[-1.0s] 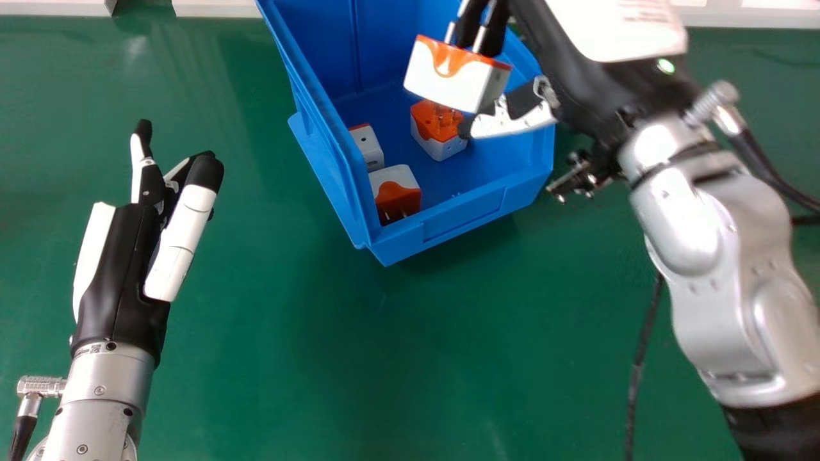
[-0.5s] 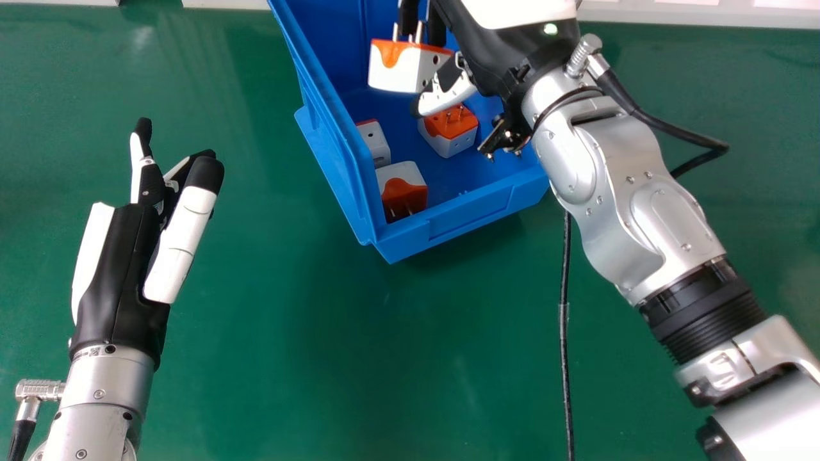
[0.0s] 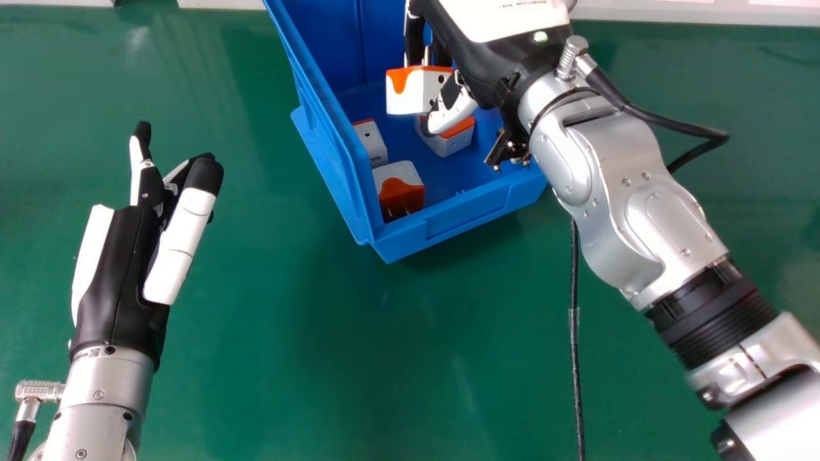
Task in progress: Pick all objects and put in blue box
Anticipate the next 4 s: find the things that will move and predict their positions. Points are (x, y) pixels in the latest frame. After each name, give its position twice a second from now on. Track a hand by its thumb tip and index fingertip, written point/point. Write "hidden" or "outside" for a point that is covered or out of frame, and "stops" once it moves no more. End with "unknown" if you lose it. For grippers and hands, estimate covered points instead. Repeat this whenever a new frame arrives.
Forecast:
white and orange plug adapter: (420, 88) (443, 164) stops
left robot hand: (208, 165)/(142, 127) (208, 165)/(142, 127) (210, 171)/(145, 131) (212, 176)/(148, 135) (214, 182)/(151, 140) (203, 201)/(137, 156) (193, 219)/(123, 173) (180, 227)/(109, 181) (166, 228)/(95, 184)
right robot hand: (424, 127)/(414, 65) (381, 115)/(418, 87) (405, 170)/(450, 106) (430, 225)/(483, 125) (455, 280)/(515, 143) (544, 234)/(579, 137) (633, 188)/(642, 131) (675, 157)/(671, 123) (685, 137)/(678, 113)

